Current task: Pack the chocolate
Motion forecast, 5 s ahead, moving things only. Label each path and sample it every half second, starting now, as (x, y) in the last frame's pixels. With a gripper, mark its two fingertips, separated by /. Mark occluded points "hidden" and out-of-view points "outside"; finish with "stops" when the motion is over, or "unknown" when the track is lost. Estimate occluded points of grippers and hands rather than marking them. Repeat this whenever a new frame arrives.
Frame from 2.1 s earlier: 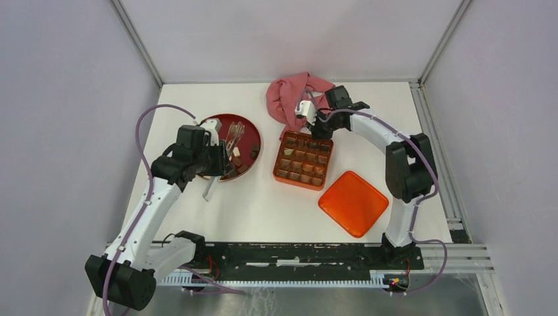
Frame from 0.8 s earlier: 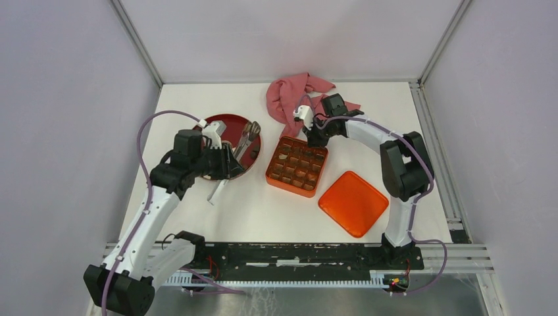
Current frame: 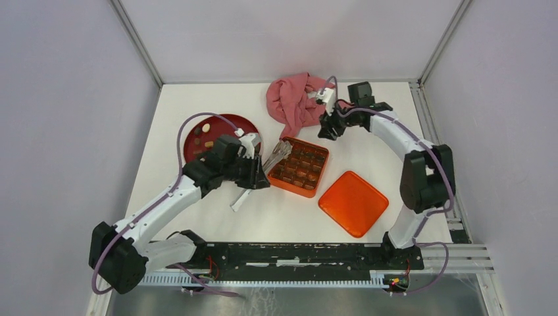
metal tongs: (261, 175) (270, 177) (274, 176) (273, 177) (273, 176) (272, 174) (253, 164) (229, 158) (226, 167) stops
white oval chocolate: (284, 147) (291, 152) (292, 155) (290, 155) (291, 156) (293, 159) stops
robot's left gripper: (263, 182)/(269, 184) (271, 182)/(278, 184) (272, 183)/(280, 185) (272, 182)/(279, 184) (271, 181)/(279, 183) (272, 182)/(279, 184) (257, 167)/(264, 167) (224, 170)/(233, 169) stops
robot's right gripper: (319, 135)/(323, 127) (327, 157)/(331, 145) (327, 158)/(330, 147) stops

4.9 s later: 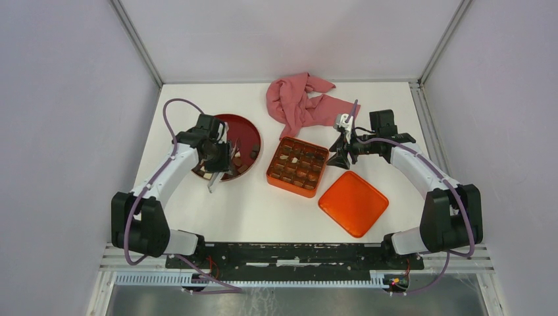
metal tongs: (224, 167) (225, 169) (226, 169) (226, 169) (225, 167) (224, 163) (241, 164) (270, 170) (284, 173) (287, 176) (287, 177)
white square chocolate: (237, 155) (236, 153) (236, 152) (237, 151) (236, 149) (235, 141) (255, 139) (291, 143) (307, 149) (309, 155) (307, 158)
robot's left gripper: (223, 173)/(231, 172) (224, 175)/(233, 175) (225, 177)/(234, 177) (226, 176)/(233, 176) (224, 175)/(231, 175) (223, 171)/(230, 171) (235, 168)/(241, 168) (271, 176)/(277, 177) (286, 179)/(292, 181) (283, 182)/(290, 184) (284, 185)/(291, 188)

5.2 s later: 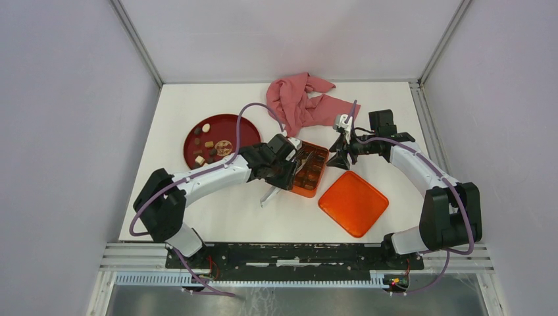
metal tongs: (287, 178) (285, 173) (245, 156) (234, 168) (228, 174) stops
robot's left gripper: (283, 184)/(291, 187) (284, 178)/(290, 181) (245, 163)/(252, 164) (229, 175)/(237, 176) (225, 180)/(234, 180) (223, 184)/(232, 184) (223, 184)/(232, 184) (222, 184)/(232, 184) (223, 185)/(232, 186) (225, 186)/(234, 186) (227, 182)/(234, 183)

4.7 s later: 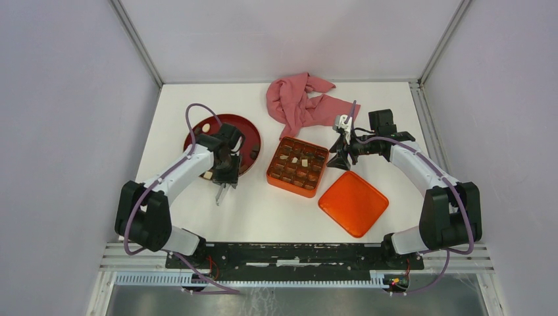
metal tongs: (229, 178) (228, 171) (232, 166) (234, 162) (237, 163) (262, 173) (288, 183) (292, 183) (292, 182) (275, 176) (258, 170)
robot's left gripper: (226, 186)/(234, 186) (226, 180)/(234, 180) (227, 175)/(234, 175) (236, 169)/(243, 169) (233, 168)/(241, 169) (261, 178)/(267, 179) (288, 190)/(294, 192) (292, 188)/(299, 190) (291, 189)/(299, 192) (291, 181)/(296, 183) (265, 170)/(270, 171)
robot's right gripper: (327, 164)/(329, 151) (327, 164)/(329, 151) (327, 164)/(329, 151) (327, 164)/(329, 151) (327, 164)/(329, 151) (327, 164)/(329, 151) (327, 164)/(329, 151) (327, 164)/(329, 151) (327, 164)/(329, 151) (327, 164)/(329, 151) (324, 152)/(328, 137)

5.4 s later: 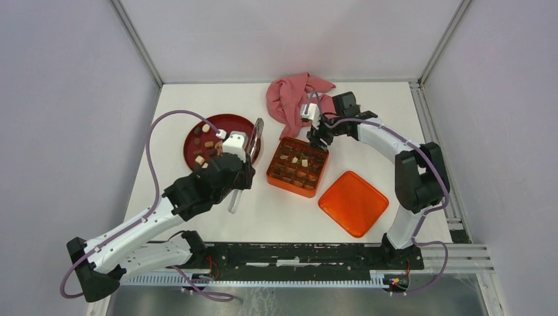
orange compartment box: (297, 167) (298, 167) (300, 167) (307, 139) (309, 138) (308, 151) (306, 161) stops
metal tongs: (246, 166) (250, 161) (251, 162) (248, 164) (248, 166) (239, 169) (233, 170) (236, 162) (238, 157) stops
white oval chocolate: (295, 161) (295, 161) (297, 160) (304, 131) (307, 131) (305, 144) (303, 155) stops
white square chocolate: (304, 162) (305, 163) (307, 163) (314, 134) (317, 133) (315, 147) (313, 157) stops
robot's left gripper: (248, 169)/(254, 170) (250, 164)/(256, 165) (252, 165)/(258, 166) (249, 169)/(255, 170) (249, 169)/(255, 170) (243, 170)/(248, 171) (232, 177)/(238, 177) (236, 169)/(242, 168) stops
robot's right gripper: (309, 146)/(312, 133) (311, 154)/(314, 144) (312, 148)/(312, 148) (321, 111)/(321, 111) (323, 114)/(323, 114) (321, 139)/(321, 139) (319, 141)/(322, 136) (323, 134)/(330, 117) (325, 142)/(332, 127) stops

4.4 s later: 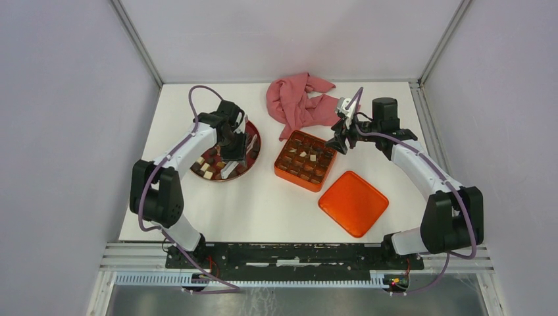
metal tongs: (240, 157) (241, 159) (242, 160) (240, 162) (238, 162) (239, 160) (238, 157) (239, 155) (253, 160) (271, 168) (269, 169)
dark chocolate piece: (255, 149) (255, 148) (254, 148) (252, 148) (250, 147) (250, 146) (250, 140) (255, 133) (273, 136) (295, 146) (290, 150)
robot's left gripper: (238, 165)/(245, 165) (239, 167)/(246, 167) (239, 169)/(247, 169) (238, 170)/(247, 171) (235, 172)/(243, 173) (237, 168)/(245, 168) (236, 165)/(244, 165) (233, 161)/(241, 162) (253, 169)/(259, 170) (267, 177)/(274, 179) (266, 176)/(273, 178)

